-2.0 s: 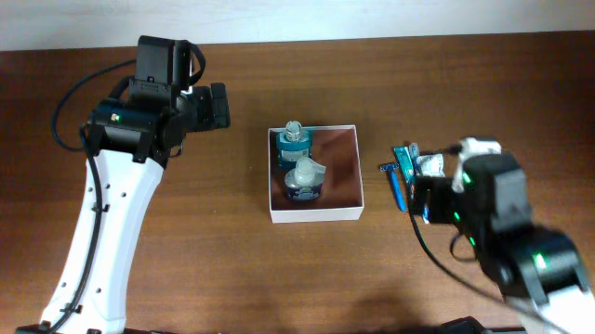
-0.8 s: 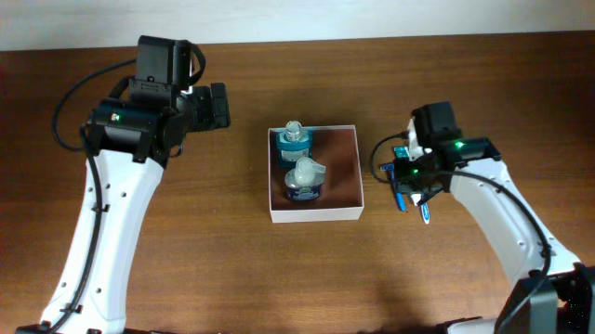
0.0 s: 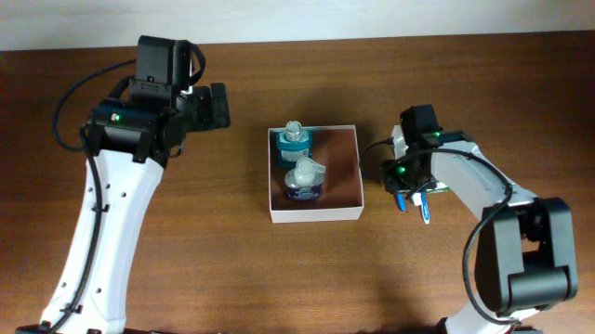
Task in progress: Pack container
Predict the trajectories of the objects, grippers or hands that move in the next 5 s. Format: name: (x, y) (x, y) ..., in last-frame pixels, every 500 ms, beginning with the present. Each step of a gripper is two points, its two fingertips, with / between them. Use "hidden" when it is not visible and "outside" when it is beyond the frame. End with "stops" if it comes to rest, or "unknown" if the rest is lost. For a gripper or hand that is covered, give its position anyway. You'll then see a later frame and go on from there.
blue razor: (395, 186) (395, 186) (396, 186) (395, 171) (377, 163) (351, 162) (340, 167) (331, 173) (330, 173) (334, 175) (341, 175)
robot's right gripper: (389, 186)/(397, 185) (387, 180)/(396, 180) (389, 186)/(395, 186) (395, 186)/(395, 186) (371, 150)/(372, 150) (346, 156)/(346, 156) (338, 159)/(338, 159) (328, 168)/(328, 168) (327, 167)/(327, 167) (328, 165)/(328, 165) (342, 169)/(342, 169)

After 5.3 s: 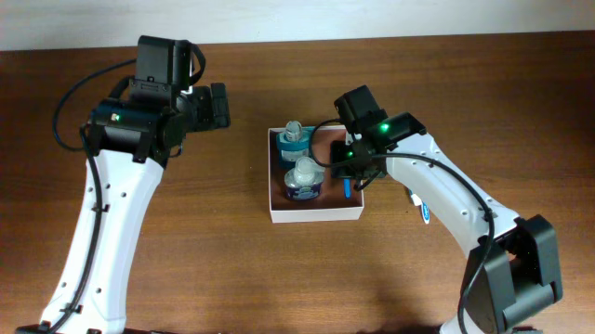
blue razor: (346, 175) (345, 174) (344, 175) (344, 176) (345, 177) (341, 181) (335, 181) (330, 180) (325, 181) stops
robot's right gripper: (342, 169)/(342, 169) (342, 167)/(342, 167) (336, 171)/(336, 171) (340, 170)/(340, 170) (340, 172)/(340, 172) (337, 177)/(337, 177) (331, 176)/(331, 176) (327, 176)/(327, 176) (320, 176)/(320, 176) stops

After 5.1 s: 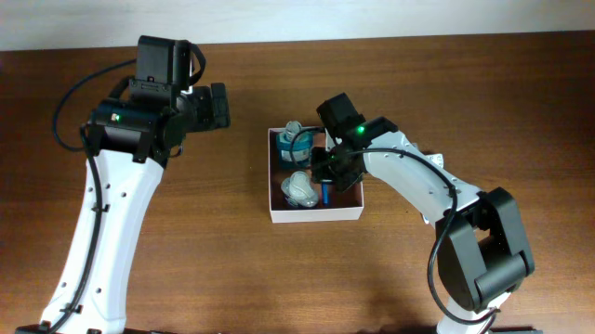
robot's right gripper: (320, 178)/(320, 178) (329, 172)/(330, 172) (325, 171)/(334, 171) (328, 171)/(333, 171) (365, 143)/(372, 143) (395, 166)/(414, 167) (389, 189)/(413, 190) (395, 195)/(418, 196) (387, 196)/(409, 198) (386, 189)/(409, 191) (389, 187)/(405, 188)

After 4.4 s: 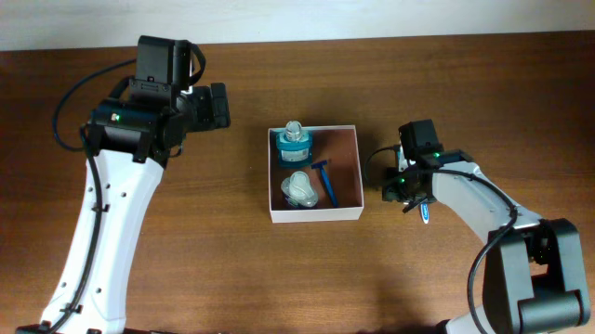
teal toothpaste tube: (408, 174) hidden (399, 173) (396, 164) (364, 141) (333, 157) (328, 168) (333, 174) (347, 174) stops
robot's right gripper: (385, 191)/(407, 192) (385, 188)/(407, 190) (396, 187)/(401, 187) (398, 176)/(400, 176) (354, 156)/(356, 156) (330, 171)/(332, 171) (327, 180)/(329, 180) (326, 180)/(330, 180) (328, 172)/(339, 171) (379, 156)/(395, 157) (403, 187)/(425, 191)

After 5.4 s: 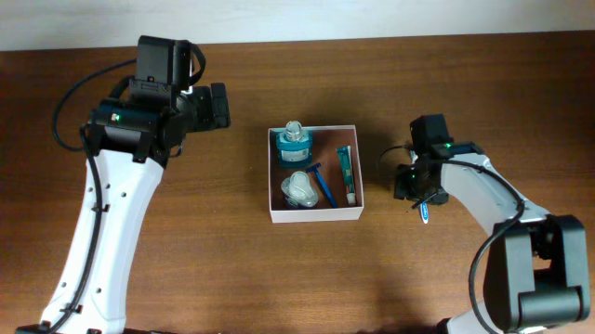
blue and white toothbrush: (419, 183) (419, 183) (417, 183) (417, 183) (416, 183) (409, 182) (408, 186) (408, 186) (408, 186) (408, 186) (404, 184)
robot's right gripper: (399, 192)/(420, 195) (397, 191)/(418, 193) (401, 190)/(422, 192) (400, 185)/(421, 186) (398, 187)/(419, 188) (407, 187)/(408, 187) (407, 178)/(407, 178) (399, 169)/(406, 168) (394, 173)/(410, 173) (396, 184)/(411, 184) (403, 184)/(403, 184)

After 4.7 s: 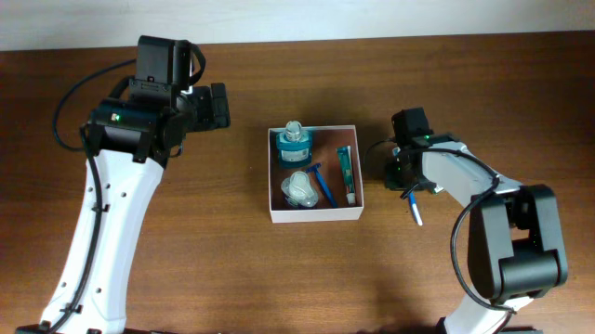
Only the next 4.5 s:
blue and white toothbrush: (408, 186) (405, 180) (388, 162) (368, 157) (354, 163) (339, 169) (337, 172) stops
robot's right gripper: (399, 183)/(406, 183) (405, 188)/(405, 188) (390, 150)/(390, 150) (346, 152)/(346, 152) (336, 162)/(337, 162) (336, 169)/(336, 169) (324, 170)/(344, 171) (339, 141)/(379, 141) (435, 139)/(483, 152) (421, 161)/(461, 168)

